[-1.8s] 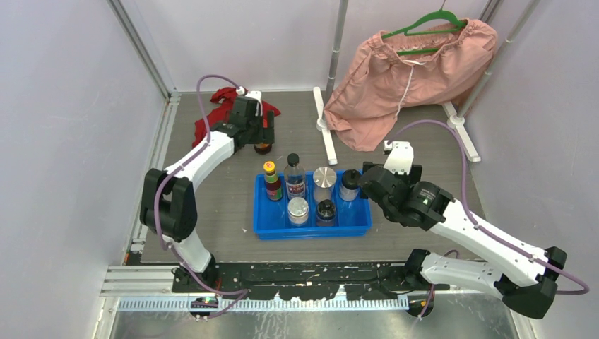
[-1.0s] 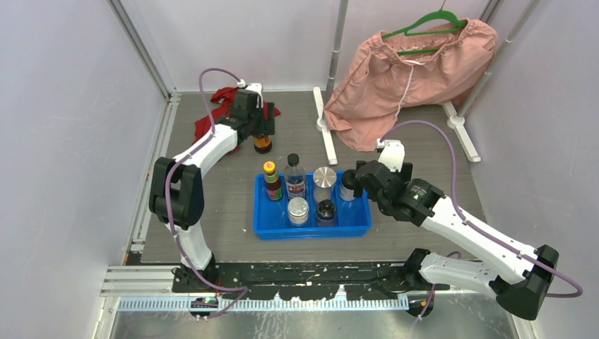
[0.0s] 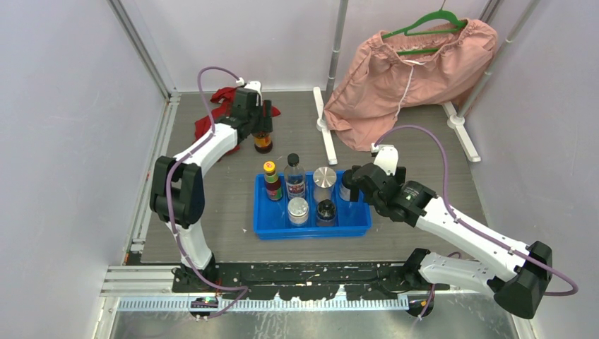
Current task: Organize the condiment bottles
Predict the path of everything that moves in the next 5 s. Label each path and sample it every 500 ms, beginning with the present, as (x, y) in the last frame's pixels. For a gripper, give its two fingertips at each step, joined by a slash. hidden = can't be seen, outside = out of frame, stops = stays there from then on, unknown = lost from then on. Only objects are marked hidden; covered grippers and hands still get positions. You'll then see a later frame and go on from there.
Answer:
red-lidded sauce jar: (262, 140) (253, 150) (244, 163) (235, 179) (229, 186) (226, 195) (229, 199) (237, 199) (252, 204) (265, 205) (271, 206)
robot's left gripper: (251, 125)/(269, 125) (243, 133)/(261, 132) (232, 152)/(251, 150) (221, 166)/(241, 162) (215, 174)/(236, 170) (211, 182)/(233, 178) (210, 186)/(232, 182) (222, 185)/(244, 183) (240, 186)/(263, 188) (256, 188)/(279, 191) (260, 186)/(282, 190)

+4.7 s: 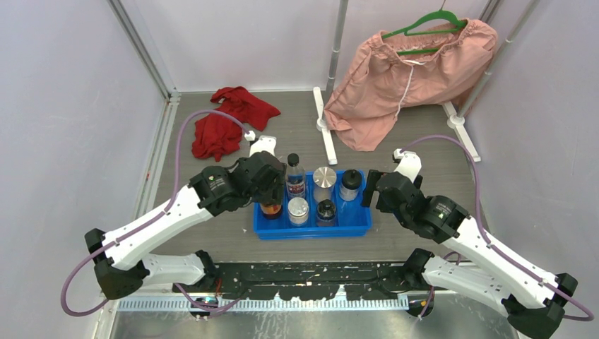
robot's left gripper: (259, 188)/(281, 191) (261, 188)/(283, 192) (261, 192)/(282, 196) (261, 195)/(282, 199) (261, 197)/(282, 201) (261, 200)/(282, 203) (262, 201)/(283, 205) (263, 201)/(284, 204) (261, 201)/(284, 204) (261, 196)/(285, 199) (257, 186)/(281, 189)
robot's right gripper: (365, 192)/(394, 195) (365, 193)/(394, 196) (365, 194)/(394, 197) (364, 195)/(393, 198) (364, 196)/(393, 199) (364, 197)/(393, 200) (364, 198)/(393, 201) (363, 198)/(392, 201) (363, 198)/(391, 200) (362, 198)/(391, 201) (376, 186)/(408, 189)

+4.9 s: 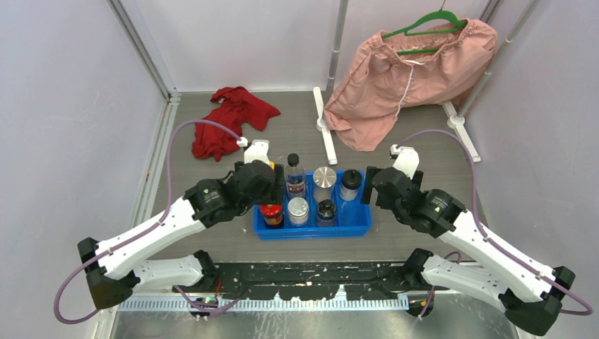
beige spice bottle with yellow cap: hidden (410, 204) hidden (410, 204) (410, 204) (410, 204) (410, 204) (411, 200) (414, 193) (414, 190) (408, 190)
robot's left gripper: (260, 187)/(283, 189) (254, 186)/(277, 189) (251, 189)/(275, 192) (250, 189)/(274, 193) (250, 190)/(274, 194) stops
robot's right gripper: (366, 189)/(397, 192) (400, 181)/(431, 193) (405, 187)/(432, 204) (405, 190)/(428, 208) (407, 190)/(425, 206) (408, 191)/(423, 203) (410, 192)/(423, 203) (411, 189)/(424, 199) (416, 180)/(431, 190) (411, 178)/(427, 186) (405, 179)/(422, 185)

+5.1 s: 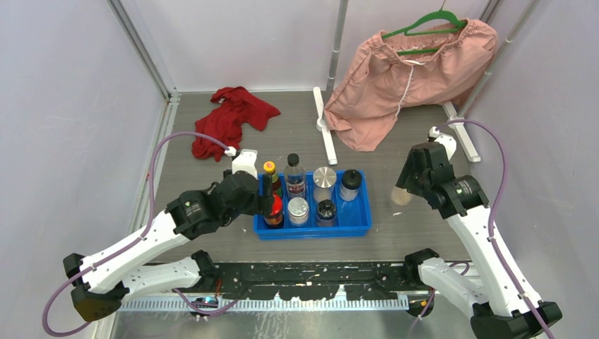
beige spice bottle with yellow cap: (405, 190) (392, 191) (377, 193) (369, 197) (361, 202) (354, 206) hidden hidden hidden hidden hidden
robot's right gripper: (403, 179)/(420, 184) (389, 180)/(406, 183) (372, 182)/(390, 183) (354, 187)/(371, 185) (345, 194)/(362, 192) (349, 200)/(366, 199) (346, 202)/(362, 201) (345, 203)/(361, 202) stops

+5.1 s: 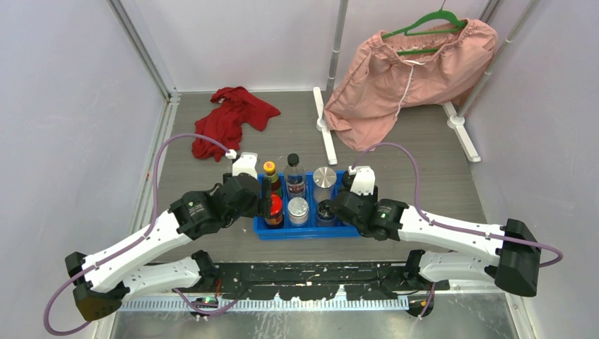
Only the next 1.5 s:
robot's left gripper: (248, 198)/(271, 201) (248, 198)/(271, 201) (244, 196)/(269, 199) (227, 198)/(251, 201)
robot's right gripper: (343, 207)/(362, 206) (344, 208)/(364, 207) (345, 196)/(368, 195) (362, 195)/(385, 195)

